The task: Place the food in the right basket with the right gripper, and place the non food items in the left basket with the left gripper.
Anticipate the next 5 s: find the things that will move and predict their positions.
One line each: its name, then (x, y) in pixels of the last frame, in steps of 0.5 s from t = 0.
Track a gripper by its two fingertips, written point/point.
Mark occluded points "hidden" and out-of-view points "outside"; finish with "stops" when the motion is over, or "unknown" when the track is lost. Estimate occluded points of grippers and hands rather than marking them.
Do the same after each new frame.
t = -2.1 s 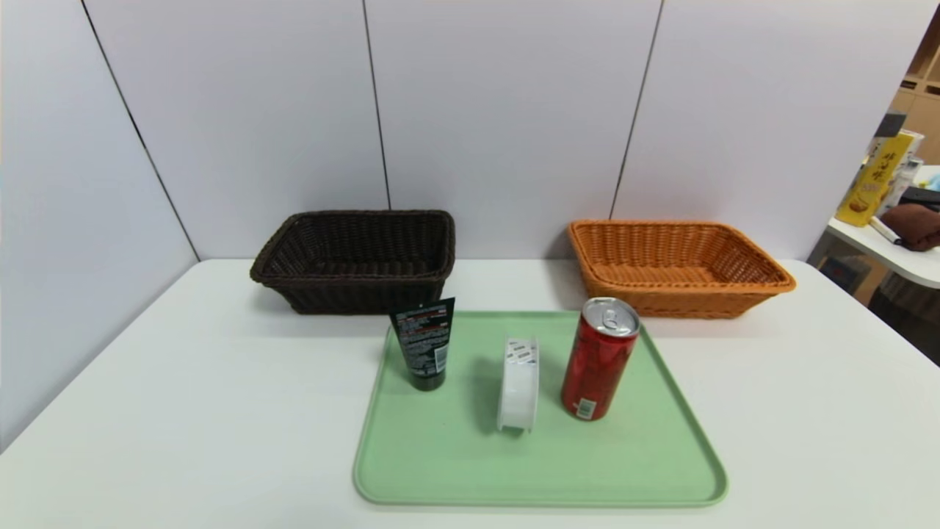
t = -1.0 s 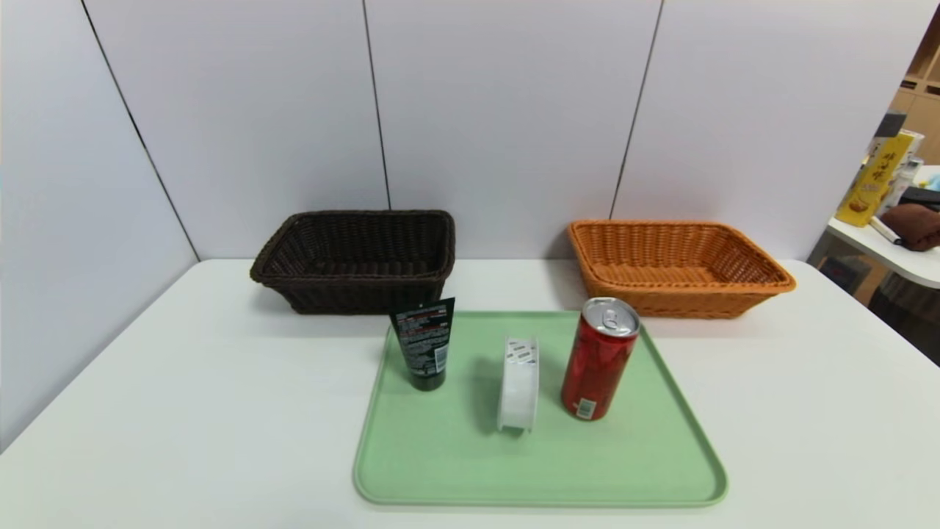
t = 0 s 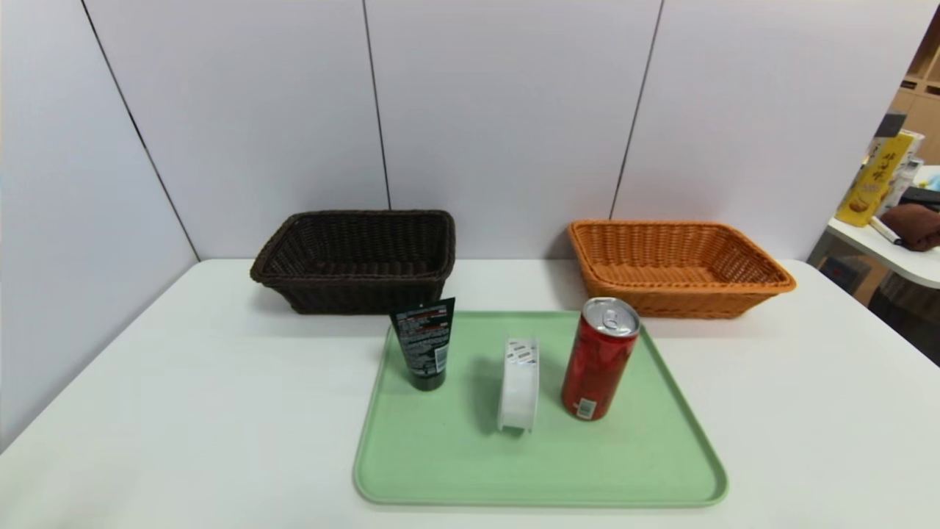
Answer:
left gripper: outside (34, 337)/(99, 354) (99, 335)/(190, 355) (172, 346)/(258, 368) (200, 356)/(283, 382) (206, 358)/(289, 383) (211, 359)/(294, 382) (213, 360)/(297, 384) (212, 360)/(296, 384) (209, 362)/(294, 387) (205, 367)/(289, 392)
right gripper: outside outside outside (839, 412)/(895, 355) (789, 423)/(840, 361) (703, 382)/(757, 330) (642, 383)/(694, 332) (606, 383)/(656, 333) (581, 382)/(630, 334) (562, 390)/(613, 343) (553, 390)/(607, 345)

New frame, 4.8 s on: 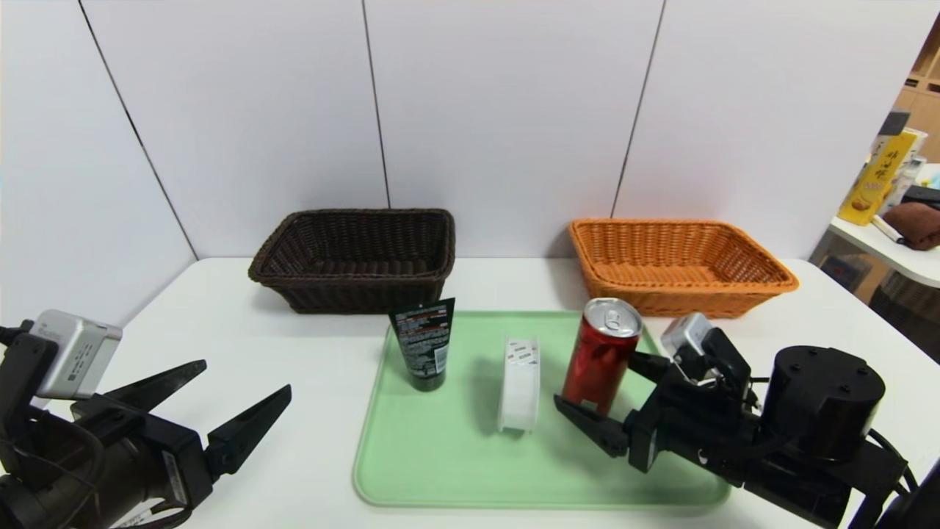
red soda can: (599, 360) (601, 360) (602, 359) (605, 358) (614, 345) (647, 273) (680, 201) (684, 180) (675, 180) (656, 205) (647, 225)
left gripper: (206, 364)/(291, 389) (203, 370)/(287, 395) (201, 372)/(286, 398) (199, 373)/(285, 400) (198, 373)/(283, 400) (198, 375)/(283, 400) (198, 376)/(282, 401) (200, 378)/(284, 404) (202, 383)/(285, 409) (204, 388)/(286, 414) (205, 391)/(288, 417)
right gripper: (554, 397)/(607, 351) (552, 379)/(607, 336) (555, 370)/(607, 332) (557, 362)/(608, 331) (565, 349)/(617, 319) (594, 280)/(647, 257) (623, 210)/(677, 195) (635, 187)/(685, 174) (635, 185)/(680, 174) (623, 208)/(663, 196) (617, 228)/(654, 215)

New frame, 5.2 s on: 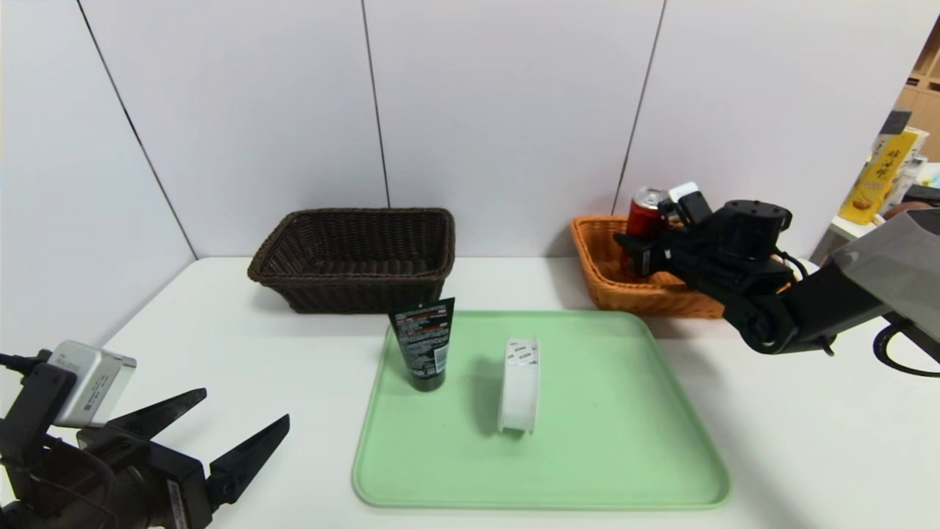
left gripper: (206, 392)/(289, 419) (206, 394)/(290, 420) (210, 392)/(292, 416) (205, 394)/(288, 420) (200, 396)/(284, 423) (220, 384)/(303, 415) (256, 363)/(339, 398) (363, 360)/(457, 380) (448, 381)/(550, 390) (476, 380)/(574, 384) (483, 377)/(578, 381)
right gripper: (614, 235)/(651, 222) (611, 236)/(658, 218) (611, 220)/(660, 203) (654, 241)/(715, 217) (697, 262)/(770, 231) (721, 290)/(799, 255) (733, 322)/(811, 284) (735, 339)/(812, 302) (734, 346)/(808, 309) stops

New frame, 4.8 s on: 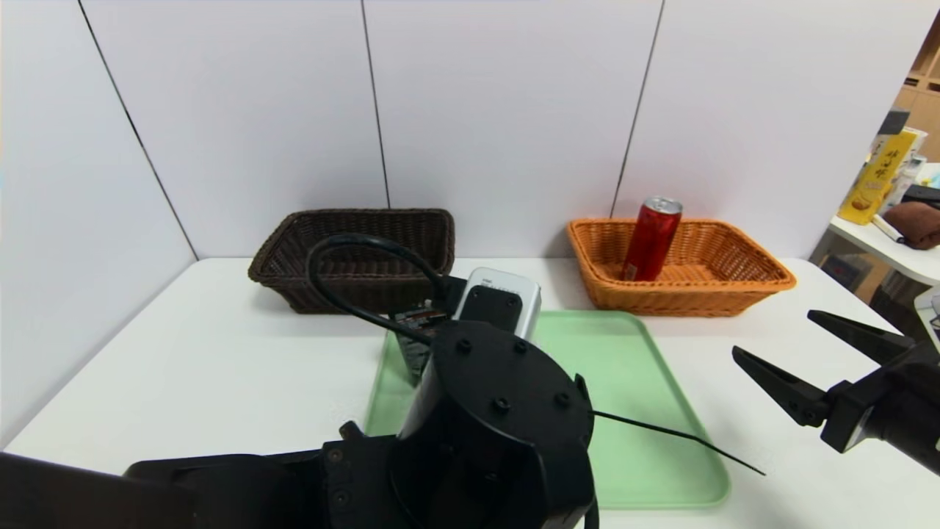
left gripper: (485, 373)/(580, 376) (481, 381)/(575, 387) (477, 370)/(567, 378) (476, 368)/(563, 375) (476, 366)/(558, 373) (490, 367)/(547, 373) (494, 368)/(543, 373) (498, 369)/(539, 373) (504, 361)/(543, 366) (510, 322)/(553, 327) (510, 244)/(559, 248)
right gripper: (733, 350)/(808, 313) (734, 356)/(809, 319) (734, 357)/(808, 319) (734, 360)/(808, 320) (733, 360)/(805, 320) (733, 360)/(805, 320) (734, 362)/(806, 322) (735, 365)/(807, 324) stops

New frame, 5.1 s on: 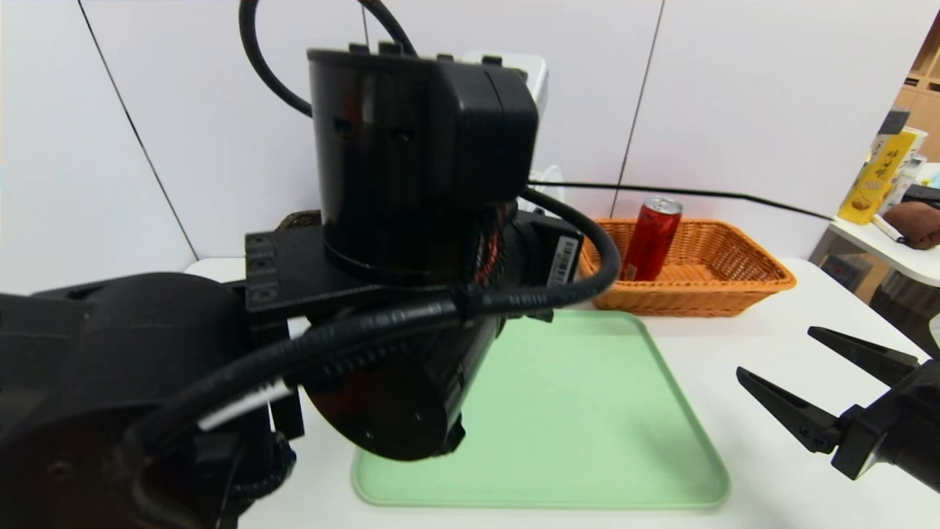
white tape roll: (535, 225) (468, 127) (388, 119) (357, 154) (355, 192) (364, 228) (364, 245) stops
left gripper: (510, 219)/(560, 223) (448, 126)/(493, 129) (373, 118)/(411, 119) (342, 152)/(377, 153) (340, 187)/(372, 190) (350, 222)/(380, 225) (350, 240)/(380, 242) stops

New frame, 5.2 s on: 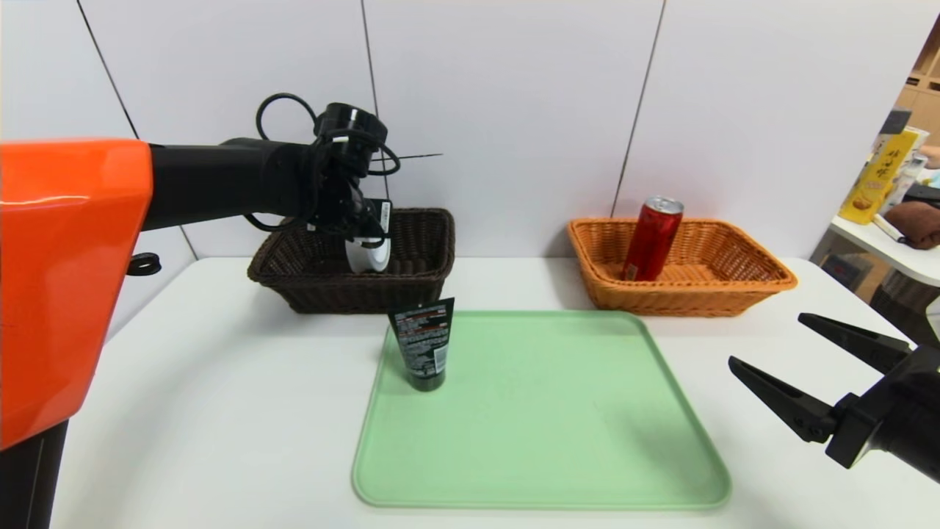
white tape roll: (367, 240) (374, 234) (374, 235) (369, 238) (357, 248) (344, 258) (332, 269) stops
left gripper: (351, 232)/(383, 235) (358, 225)/(391, 228) (358, 226)/(391, 229) (350, 228)/(389, 232) (346, 213)/(396, 217) (342, 197)/(403, 200) (338, 181)/(410, 184) (288, 205)/(381, 210) (256, 247)/(361, 260) (270, 291)/(377, 317) (286, 329)/(389, 361)
right gripper: (728, 360)/(799, 316) (728, 360)/(797, 317) (727, 360)/(796, 317) (728, 360)/(797, 317) (728, 360)/(797, 317) (727, 360)/(797, 317) (726, 360)/(796, 317) (723, 365)/(793, 319) (722, 365)/(791, 318) (720, 363)/(789, 316) (707, 363)/(777, 314)

